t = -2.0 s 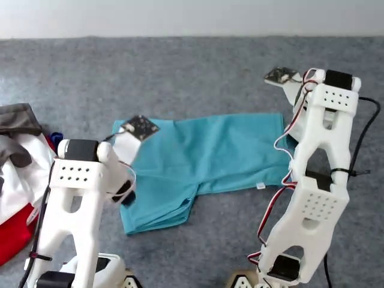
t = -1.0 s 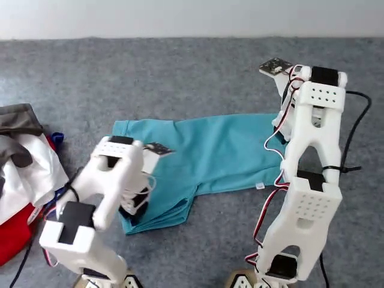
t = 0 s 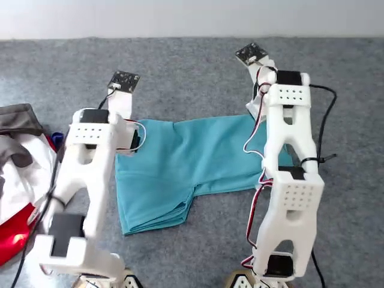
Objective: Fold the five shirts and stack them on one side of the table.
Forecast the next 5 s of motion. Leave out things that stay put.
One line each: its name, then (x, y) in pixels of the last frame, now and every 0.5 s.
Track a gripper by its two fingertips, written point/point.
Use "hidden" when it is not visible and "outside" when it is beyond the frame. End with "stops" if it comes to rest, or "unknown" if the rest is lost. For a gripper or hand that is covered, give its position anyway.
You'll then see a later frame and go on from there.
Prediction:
teal shirt: (193, 162) (192, 162) (192, 162) (192, 162) (192, 162) (192, 162) (193, 161) (196, 158) (200, 151) stops
left gripper: (123, 154)/(132, 151) (118, 146)/(127, 147) (118, 130)/(128, 132) (39, 141)/(50, 136) (2, 170)/(9, 162) (1, 174)/(6, 166) (0, 175)/(5, 167) (0, 175)/(5, 167) (4, 166)/(11, 159) stops
right gripper: (261, 123)/(268, 120) (263, 130)/(270, 127) (253, 126)/(262, 123) (212, 153)/(218, 148) (164, 193)/(167, 183) (145, 219)/(151, 204) (136, 215)/(140, 203) (137, 184)/(139, 179) (145, 151)/(148, 146) (152, 142)/(159, 133) (165, 159)/(170, 152)

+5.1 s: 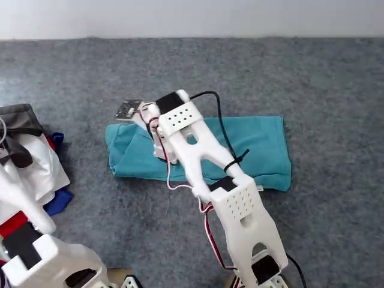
left gripper: (4, 166)/(11, 159) (4, 166)/(11, 159) (4, 166)/(11, 159) (4, 166)/(11, 159) (4, 166)/(11, 159) (4, 166)/(11, 159) (4, 166)/(11, 159) (6, 163)/(14, 157) (9, 161)/(17, 154) stops
right gripper: (167, 162)/(172, 156) (124, 176)/(128, 170) (131, 152)/(136, 146) (173, 178)/(178, 173) (208, 158)/(216, 154) (237, 155)/(251, 151) (265, 159)/(286, 154) (269, 161)/(291, 156) (273, 163)/(296, 159) (276, 165)/(296, 160) (279, 165)/(292, 162)

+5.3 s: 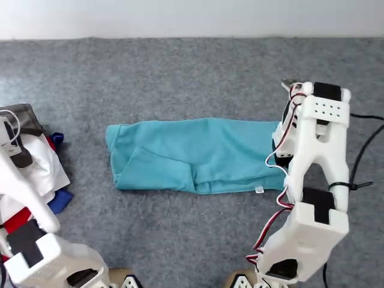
teal shirt: (200, 156) (200, 156) (200, 157) (200, 155) (200, 155) (200, 155) (229, 158) (245, 159) (221, 155) (202, 156) (196, 159)
left gripper: (12, 161)/(20, 155) (12, 161)/(20, 155) (12, 161)/(20, 155) (12, 161)/(20, 155) (12, 161)/(20, 155) (12, 161)/(20, 155) (12, 161)/(20, 155) (16, 163)/(24, 158) (21, 164)/(29, 159) stops
right gripper: (281, 165)/(290, 163) (292, 151)/(301, 149) (271, 141)/(279, 140) (275, 133)/(283, 131) (269, 145)/(292, 142) (263, 166)/(292, 163) (300, 166)/(315, 165) (319, 155)/(325, 154) (264, 131)/(271, 128) (196, 143)/(201, 139) (178, 147)/(188, 137)

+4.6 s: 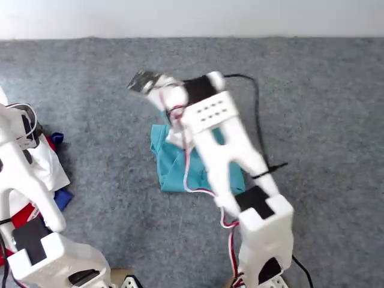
teal shirt: (199, 156) (196, 160) (193, 164) (193, 164) (194, 164) (197, 162) (204, 158) (208, 156) stops
right gripper: (182, 148)/(187, 143) (177, 147)/(188, 136) (209, 137)/(224, 127) (219, 124)/(231, 117) (209, 127)/(219, 121) (218, 132)/(225, 128) (231, 132)/(237, 129) (228, 127)/(238, 121) (208, 151)/(217, 144) (174, 167)/(183, 158) (177, 167)/(185, 159)

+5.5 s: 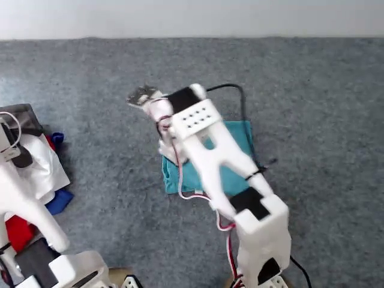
teal shirt: (208, 157) (207, 157) (207, 157) (207, 157) (208, 156) (213, 157) (238, 157) (268, 145) stops
left gripper: (11, 168)/(19, 162) (14, 171)/(22, 165) (18, 175)/(27, 169) (38, 184)/(48, 181) (38, 185)/(49, 182) (39, 185)/(49, 182) (41, 185)/(52, 182) (50, 182)/(60, 181) stops
right gripper: (179, 167)/(187, 160) (195, 181)/(202, 175) (199, 178)/(206, 172) (224, 178)/(247, 170) (221, 177)/(250, 169) (233, 174)/(249, 169) (273, 162)/(282, 162) (295, 145)/(305, 151) (255, 145)/(269, 139) (217, 161)/(234, 151) (227, 147)/(250, 145)

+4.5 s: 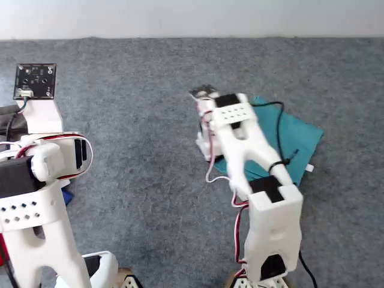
teal shirt: (268, 145) (267, 145) (267, 145) (268, 145) (293, 151) (353, 164) stops
right gripper: (217, 161)/(234, 151) (227, 147)/(250, 145) (255, 143)/(289, 153) (267, 146)/(298, 158) (299, 150)/(316, 157) (370, 163)/(379, 168) (362, 160)/(377, 170) (338, 167)/(359, 175) (329, 174)/(354, 180) (324, 179)/(351, 184) (328, 176)/(351, 183)

